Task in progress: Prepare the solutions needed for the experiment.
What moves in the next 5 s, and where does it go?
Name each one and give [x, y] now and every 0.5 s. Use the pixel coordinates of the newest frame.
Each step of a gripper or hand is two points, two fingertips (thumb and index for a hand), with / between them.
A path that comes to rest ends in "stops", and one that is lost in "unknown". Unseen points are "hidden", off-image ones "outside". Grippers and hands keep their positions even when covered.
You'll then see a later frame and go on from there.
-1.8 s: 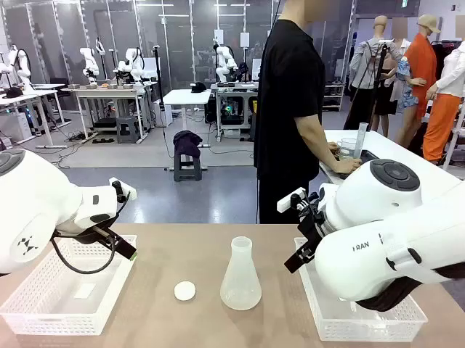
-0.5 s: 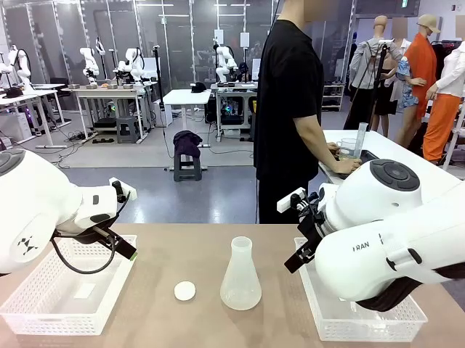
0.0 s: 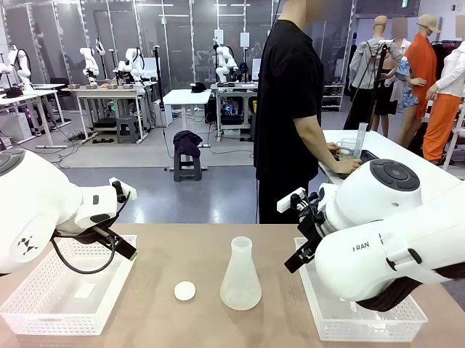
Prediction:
plastic graduated cylinder: [360, 143] [360, 143] [360, 143] [360, 143] [360, 143] [331, 142] [293, 143] [232, 150] [206, 155] [206, 165] [193, 170]
clear plastic beaker: [348, 149] [348, 149] [348, 149] hidden [347, 149] [337, 146] [320, 146] [278, 155] [258, 164] [262, 178] [257, 188]
hand on the left: [359, 161]/[362, 166] [359, 161]/[362, 165] [357, 161]/[360, 166] [352, 157]/[356, 164] [353, 155]/[360, 159] [328, 154]/[334, 159] [294, 154]/[298, 162] [235, 160]/[237, 170] [211, 166]/[210, 177] [213, 174]/[209, 189] [201, 181]/[195, 196]
hand on the right: [339, 146]/[338, 152] [339, 146]/[338, 152] [338, 146]/[337, 152] [338, 139]/[339, 146] [341, 138]/[339, 147] [333, 133]/[329, 142] [319, 131]/[314, 140] [282, 137]/[283, 143] [263, 144]/[271, 151] [270, 154]/[277, 165] [266, 165]/[274, 174]
robot's left gripper: [133, 256]/[110, 240] [138, 257]/[116, 241] [165, 229]/[144, 223] [134, 181]/[131, 199] [108, 166]/[114, 194] stops
robot's right gripper: [314, 250]/[289, 268] [312, 248]/[287, 265] [281, 217]/[253, 225] [285, 193]/[268, 180] [287, 206]/[280, 179] [289, 209]/[279, 184] [286, 212]/[275, 189] [315, 234]/[294, 230] [386, 222]/[370, 233] [365, 213]/[353, 232] [359, 225]/[347, 247]

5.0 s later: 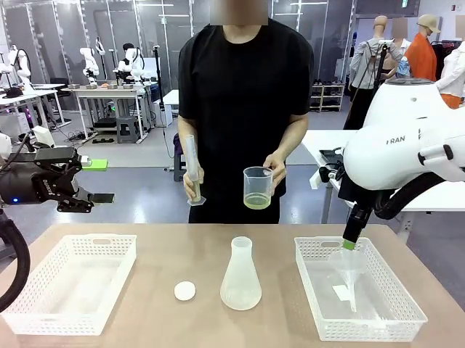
translucent plastic funnel: [349, 274] [349, 274] [349, 274] [349, 274] [349, 274] [349, 274] [349, 274] [349, 274] [348, 273] [347, 270] [346, 264]
plastic graduated cylinder: [193, 170] [187, 177] [182, 183] [176, 189] [183, 188] [198, 188] stops
clear plastic beaker: [257, 188] [256, 190] [255, 193] [254, 196] [255, 202] [255, 203] [255, 204] [253, 206] [251, 207] stops
hand on the left: [201, 181]/[195, 196] [196, 186]/[191, 202] [190, 192]/[186, 209] [185, 198]/[181, 215] [191, 196]/[187, 211] [206, 196]/[202, 212] stops
hand on the right: [266, 165]/[274, 174] [263, 167]/[271, 175] [259, 169]/[268, 175] [256, 171]/[264, 176] [258, 175]/[268, 181] [258, 176]/[270, 184] [259, 178]/[271, 186] [259, 180]/[270, 187] [258, 181]/[268, 189] stops
robot's right gripper: [359, 225]/[347, 247] [359, 224]/[347, 246] [363, 227]/[358, 248] [357, 230]/[361, 251] [350, 237]/[357, 255] [347, 241]/[355, 256] [346, 247]/[355, 259] [347, 254]/[357, 263] [347, 258]/[353, 262] [350, 260]/[350, 261] [350, 257]/[350, 257]

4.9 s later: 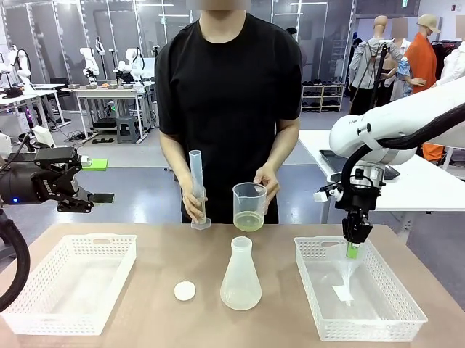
translucent plastic funnel: [346, 268] [344, 249] [346, 229] [349, 210] [346, 194] [321, 191] [296, 187] [267, 187] [246, 190] [243, 191] [243, 198]
robot's right gripper: [350, 258]/[351, 258] [347, 241]/[347, 241] [353, 206]/[354, 206] [356, 189]/[356, 190] [355, 192]/[356, 193] [355, 192]/[356, 193] [323, 189]/[323, 190] [275, 189]/[275, 191] [256, 193]/[256, 194] [256, 192]/[256, 194] [255, 199]/[256, 201]

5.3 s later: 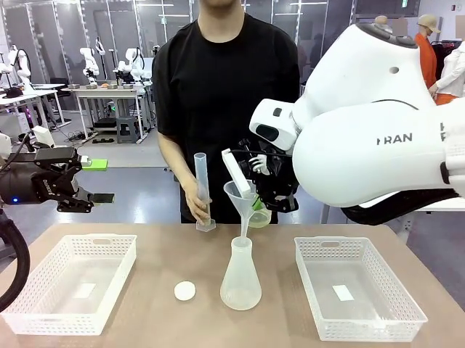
translucent plastic funnel: [243, 204] [242, 213] [242, 224] [243, 232] [241, 236] stops
plastic graduated cylinder: [203, 192] [203, 193] [202, 194] [201, 194] [201, 194] [201, 194] [196, 196] [193, 191] [202, 196] stops
clear plastic beaker: [256, 204] [256, 204] [256, 204] [256, 204] [256, 204] [256, 204] [259, 204] [273, 198] [273, 194] [273, 195] [272, 197]
hand on the left: [211, 201]/[208, 217] [210, 202]/[207, 217] [209, 203]/[207, 218] [209, 203]/[207, 218] [209, 203]/[207, 218] [209, 203]/[206, 218] [203, 204]/[199, 219] [190, 182]/[192, 205] [195, 185]/[192, 201] [195, 182]/[191, 197] [195, 181]/[191, 196]
hand on the right: [262, 178]/[272, 186] outside outside outside outside outside outside [278, 168]/[283, 178] [274, 165]/[281, 173] [267, 168]/[276, 174] [261, 175]/[272, 176]
robot's right gripper: [255, 205]/[256, 207] [253, 214]/[254, 215] [252, 224]/[253, 225] [253, 232]/[254, 233] [251, 235]/[252, 239] [244, 231]/[253, 249] [244, 227]/[257, 251] [266, 200]/[282, 228] [286, 191]/[302, 219] [281, 192]/[297, 221] [287, 190]/[301, 219]

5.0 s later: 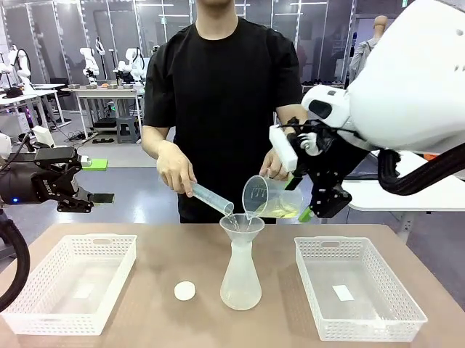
plastic graduated cylinder: [203, 194] [203, 191] [200, 189] [201, 186] [202, 185] [202, 188] [198, 187] [193, 191] [192, 193] [201, 193] [251, 202]
clear plastic beaker: [272, 197] [270, 198] [270, 196] [270, 193] [268, 192] [272, 189] [269, 195] [261, 205] [263, 204] [276, 202] [315, 212]
hand on the left: [195, 181]/[191, 196] [195, 178]/[191, 194] [195, 177]/[190, 193] [198, 173]/[192, 189] [198, 172]/[191, 189] [197, 177]/[192, 196] [197, 184]/[198, 202] [196, 194]/[194, 209] [194, 196]/[195, 211] [202, 195]/[207, 210] [250, 198]/[255, 212]
hand on the right: [261, 175]/[272, 176] [254, 176]/[265, 176] [248, 177]/[259, 176] [243, 177]/[253, 174] [241, 175]/[249, 173] [261, 162]/[269, 166] [276, 165]/[285, 175] [268, 180]/[276, 188] [266, 179]/[276, 186] [273, 174]/[283, 182] [309, 185]/[321, 190]
robot's right gripper: [287, 190]/[301, 219] [321, 195]/[319, 212] [335, 240]/[316, 231] [323, 217]/[309, 189] [296, 187]/[290, 156] [300, 185]/[295, 154] [300, 185]/[294, 155] [300, 185]/[294, 155] [295, 182]/[287, 153] [273, 191]/[255, 174] [264, 203]/[244, 195]

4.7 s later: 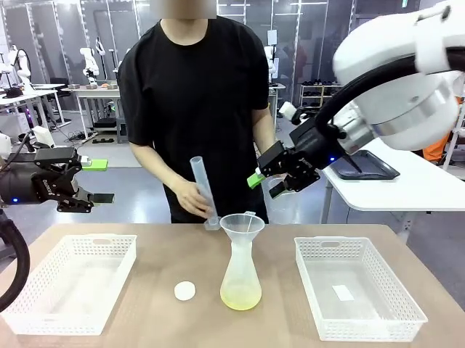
plastic graduated cylinder: [205, 193] [282, 209] [315, 230] [321, 234] stops
clear plastic beaker: [282, 201] [338, 220] [356, 251] [357, 257] stops
hand on the left: [206, 194]/[211, 210] [280, 200]/[285, 213] [316, 228]/[317, 245] [278, 210]/[277, 220] [213, 212]/[210, 221] [172, 219]/[168, 229] [175, 220]/[170, 229] [179, 220]/[174, 230] [181, 220]/[176, 230] stops
hand on the right: [276, 172]/[286, 181] [331, 193]/[344, 197] [351, 222]/[365, 226] [349, 212]/[365, 215] [305, 213]/[315, 218] [274, 218]/[279, 224] [276, 219]/[281, 226] [280, 220]/[286, 227] stops
robot's right gripper: [270, 195]/[250, 183] [264, 207]/[244, 201] [265, 206]/[244, 200] [268, 205]/[248, 201] [266, 213]/[247, 208] [269, 218]/[251, 213] [268, 227]/[250, 222] [261, 232]/[249, 228] [252, 230]/[252, 230] stops

